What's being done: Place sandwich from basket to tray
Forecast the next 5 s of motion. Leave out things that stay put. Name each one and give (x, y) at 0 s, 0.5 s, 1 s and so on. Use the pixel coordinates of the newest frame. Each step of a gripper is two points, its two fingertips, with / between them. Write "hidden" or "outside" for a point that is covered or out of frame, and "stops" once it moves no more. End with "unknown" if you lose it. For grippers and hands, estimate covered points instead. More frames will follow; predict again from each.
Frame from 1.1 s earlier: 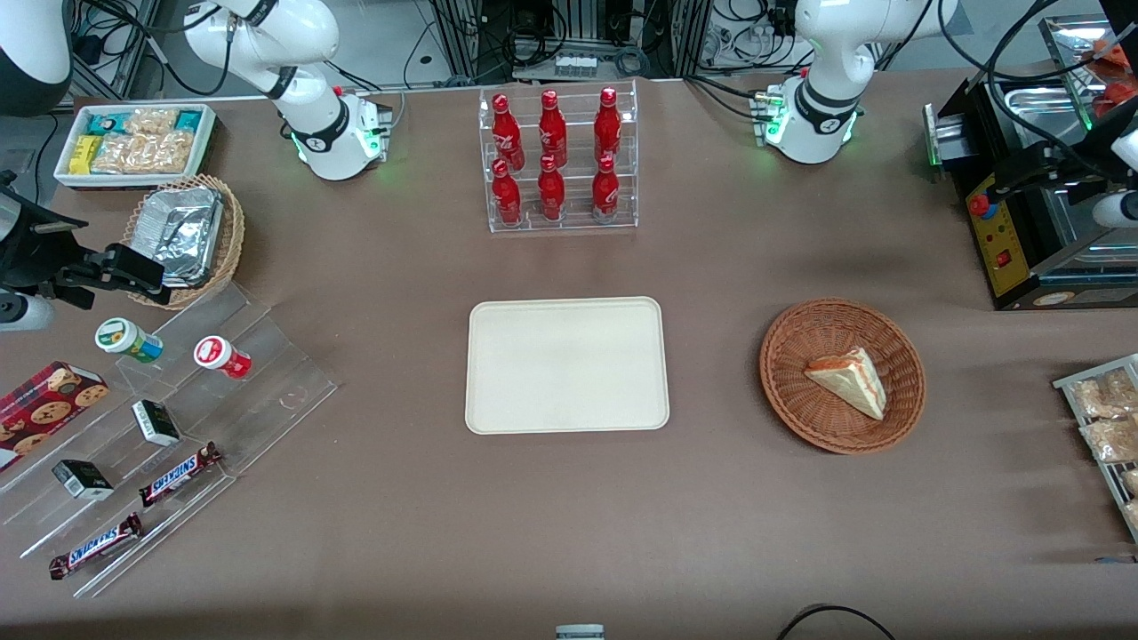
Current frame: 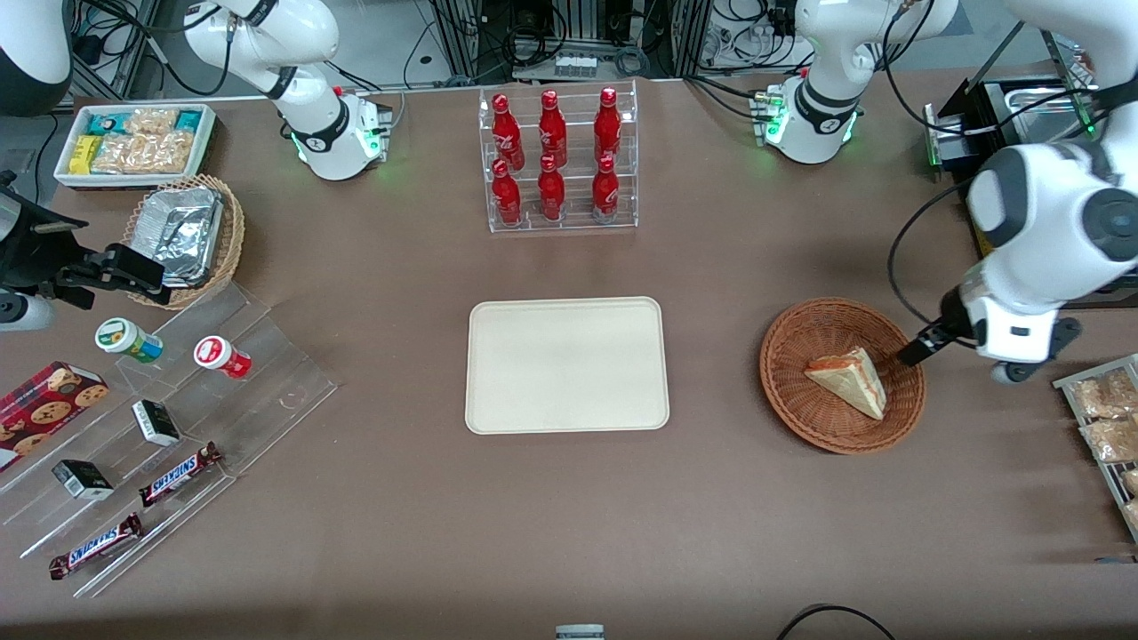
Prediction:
triangular sandwich: (852, 379) (852, 379) (852, 379) (853, 377) (815, 361) (741, 352) (610, 359) (568, 367) stops
gripper: (905, 356)/(944, 324) (856, 372)/(885, 338) (847, 376)/(874, 341) (851, 378)/(865, 355) (841, 357)/(848, 348) (734, 324)/(742, 320) (598, 331)/(606, 328) (561, 349)/(569, 348) (555, 351)/(570, 349) (548, 339)/(598, 331) (685, 310)/(747, 287)

